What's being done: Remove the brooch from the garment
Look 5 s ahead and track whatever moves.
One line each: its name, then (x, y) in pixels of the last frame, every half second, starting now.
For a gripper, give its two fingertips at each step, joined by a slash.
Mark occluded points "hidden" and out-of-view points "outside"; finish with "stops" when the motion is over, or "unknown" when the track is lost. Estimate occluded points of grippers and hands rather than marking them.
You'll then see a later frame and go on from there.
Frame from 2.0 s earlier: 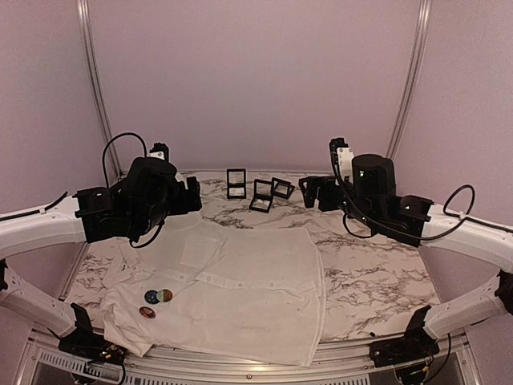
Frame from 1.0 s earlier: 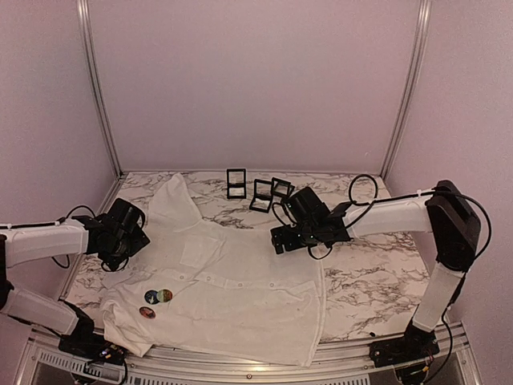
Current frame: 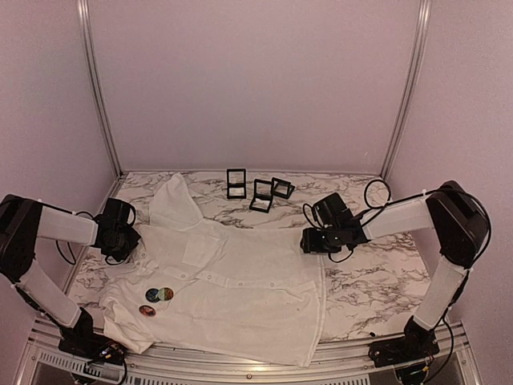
white button-up shirt: (216, 282) (219, 270) (222, 261) (223, 261) (223, 261) (223, 261) (228, 262) (234, 264) stops
round green and orange brooch: (166, 294) (173, 278) (179, 266) (181, 265) (181, 265) (182, 265) (188, 268) (196, 271) (200, 273) hidden hidden
round dark blue brooch: (153, 295) (161, 278) (167, 266) (169, 265) (169, 265) (170, 266) (176, 269) (184, 273) (188, 274) stops
round red brooch: (147, 310) (156, 295) (162, 283) (163, 282) (163, 282) (163, 282) (170, 285) (178, 289) (183, 290) stops
left gripper: (134, 241)/(137, 243) (140, 219)/(143, 220) (146, 200)/(150, 202) (154, 207)/(161, 211) (155, 229)/(162, 233) (148, 249)/(153, 253) (151, 264)/(154, 266) (154, 255)/(157, 257) (153, 250)/(156, 252) stops
right gripper: (304, 245)/(306, 242) (310, 231)/(312, 229) (314, 225)/(318, 219) (291, 223)/(297, 214) (231, 239)/(237, 231) (199, 263)/(202, 258) (207, 274)/(210, 271) (195, 266)/(199, 260) (188, 272)/(195, 262) (191, 279)/(199, 266) (192, 282)/(201, 269)

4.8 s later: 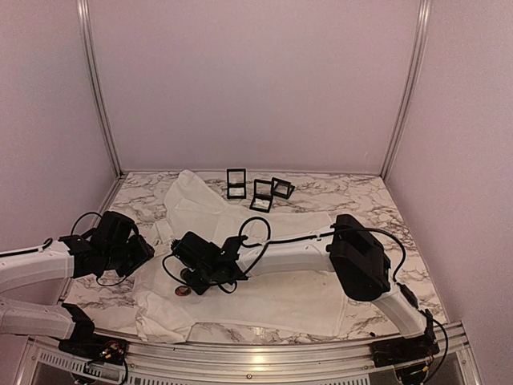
white button-up shirt: (237, 265) (237, 265) (237, 265) (237, 265) (237, 265) (239, 263) (242, 262) (252, 259) stops
round green and orange brooch: hidden hidden hidden (200, 273) hidden hidden hidden hidden hidden hidden (221, 244)
round dark blue brooch: (188, 274) (188, 274) (188, 274) (188, 274) (188, 274) (190, 272) (195, 267) (210, 267) (211, 266) (209, 262) (209, 258)
round red brooch: (183, 290) (183, 290) (183, 290) (183, 290) (183, 290) (185, 287) (190, 282) (205, 281) (206, 281) (206, 279) (209, 276)
left gripper: (151, 251)/(153, 253) (153, 251)/(156, 253) (159, 251)/(162, 253) (165, 250)/(167, 252) (164, 249)/(166, 251) (163, 249)/(166, 251) (167, 249)/(169, 250) (187, 250)/(189, 252) (206, 252)/(208, 253) (205, 241)/(207, 243) (205, 230)/(206, 232)
right gripper: (192, 282)/(201, 269) (192, 282)/(201, 269) (195, 276)/(201, 264) (197, 273)/(201, 262) (194, 280)/(200, 269) (197, 275)/(200, 270) (203, 269)/(206, 266) (219, 266)/(222, 263) (223, 264)/(224, 261) (221, 256)/(222, 253) (222, 243)/(223, 241)

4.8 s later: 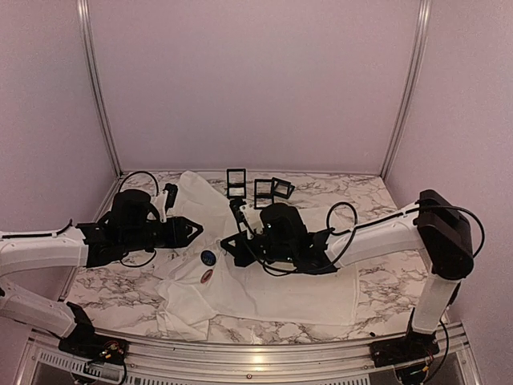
round green and orange brooch: (220, 245) (224, 244) (220, 246) (218, 246) (221, 249) (223, 248) (223, 246) (223, 244) (222, 226) hidden (224, 231)
round dark blue brooch: (208, 257) (212, 258) (208, 263) (208, 265) (211, 268) (213, 267) (214, 266) (215, 264) (216, 247) hidden (220, 253)
round red brooch: (207, 276) (212, 277) (211, 281) (211, 282) (215, 284) (216, 283) (217, 281) (217, 279) (221, 263) hidden hidden
left gripper: (202, 228)/(204, 230) (212, 233)/(212, 236) (212, 232)/(214, 240) (215, 235)/(217, 244) (217, 241)/(220, 249) (217, 244)/(220, 250) (219, 244)/(221, 248) (220, 245)/(221, 246) (219, 227)/(220, 228) (220, 229)/(221, 231) (222, 232)/(223, 233)
right gripper: (220, 245)/(221, 242) (226, 240)/(226, 238) (222, 241)/(222, 240) (220, 242)/(220, 240) (222, 245)/(222, 243) (224, 244)/(223, 242) (223, 244)/(222, 241) (223, 245)/(221, 241) (215, 256)/(213, 247) (208, 253)/(218, 247) (221, 274)/(230, 265)

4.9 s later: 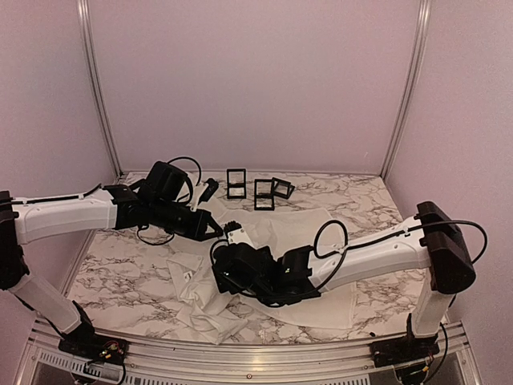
round green and orange brooch: (224, 231) (223, 232) (219, 242) (215, 255) (221, 268) (231, 262) (232, 248) (235, 237) (237, 234) (238, 234) (242, 239)
round dark blue brooch: (220, 253) (220, 253) (222, 259) (222, 266) (231, 268) (241, 263) (240, 255) (243, 247) (245, 244) (247, 243) (250, 247)
round red brooch: hidden (233, 265) (233, 258) (232, 259) (236, 265) (244, 263) (245, 257) (248, 251) (250, 248) (251, 248) (256, 252)
left gripper: (222, 232)/(224, 233) (221, 232)/(222, 233) (216, 243)/(217, 245) (212, 254)/(213, 256) (218, 267)/(219, 269) (226, 260)/(227, 262) (228, 247)/(229, 248) (231, 237)/(232, 238) (233, 234)/(233, 235) (235, 234)/(235, 236) (238, 239)/(238, 240)
right gripper: (218, 274)/(228, 265) (243, 274)/(246, 269) (245, 253)/(248, 249) (242, 246)/(244, 243) (241, 244)/(243, 241) (243, 237)/(242, 232) (239, 240)/(237, 236) (241, 242)/(239, 238) (245, 237)/(244, 234) (245, 219)/(245, 216) (246, 220)/(246, 218)

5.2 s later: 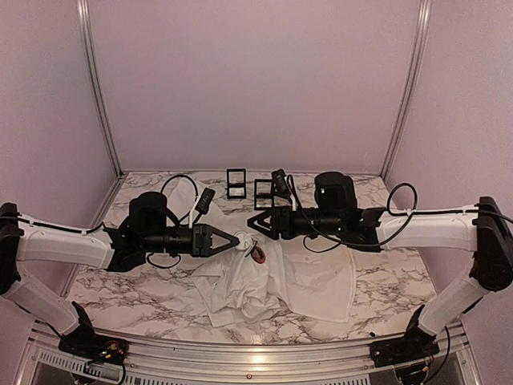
round dark blue brooch: (251, 249) (252, 255) (251, 255) (250, 254) (250, 255) (250, 255) (250, 256) (251, 257) (253, 259) (253, 261) (251, 265)
round red brooch: (258, 254) (260, 257) (260, 258) (259, 259) (259, 260) (260, 262) (260, 264) (261, 265) (262, 267) (263, 269) (263, 271)
left gripper: (239, 241)/(239, 242) (241, 244)/(241, 245) (242, 243)/(242, 244) (243, 241)/(243, 243) (243, 240)/(243, 242) (244, 240)/(244, 242) (245, 240)/(245, 243) (246, 242)/(246, 244) (247, 244)/(247, 245) (247, 246)/(247, 248) (244, 250)/(244, 252)
right gripper: (247, 224)/(247, 221) (246, 243)/(246, 240) (246, 243)/(246, 241) (246, 244)/(246, 241) (247, 244)/(247, 241) (249, 244)/(249, 241) (250, 244)/(250, 242) (251, 246)/(251, 244) (253, 248)/(253, 246) (255, 246)/(255, 244) (256, 242)/(256, 240)

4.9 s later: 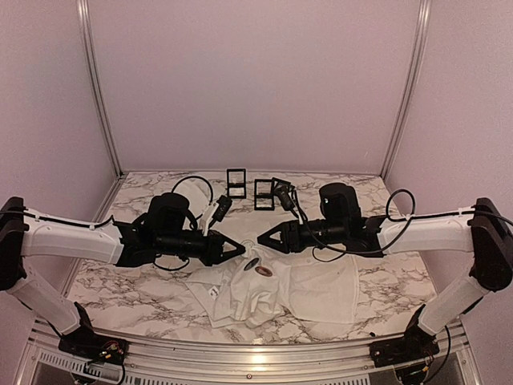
round green and orange brooch: (248, 248) (239, 256) (225, 247) (219, 208) (224, 177) (231, 173) (238, 169) stops
round dark blue brooch: (252, 264) (251, 266) (249, 277) (248, 292) stops
round red brooch: (264, 271) (263, 273) (262, 274) hidden (260, 290) stops
left gripper: (245, 249)/(245, 250) (236, 255)/(236, 258) (223, 247)/(223, 249) (217, 209)/(217, 210) (221, 179)/(221, 181) (228, 175)/(228, 177) (235, 171)/(235, 173) (235, 172)/(235, 174) stops
right gripper: (257, 241)/(257, 238) (256, 245)/(255, 242) (249, 259)/(249, 257) (240, 254)/(239, 252) (245, 203)/(244, 200) (241, 189)/(240, 186) (237, 175)/(237, 172) stops

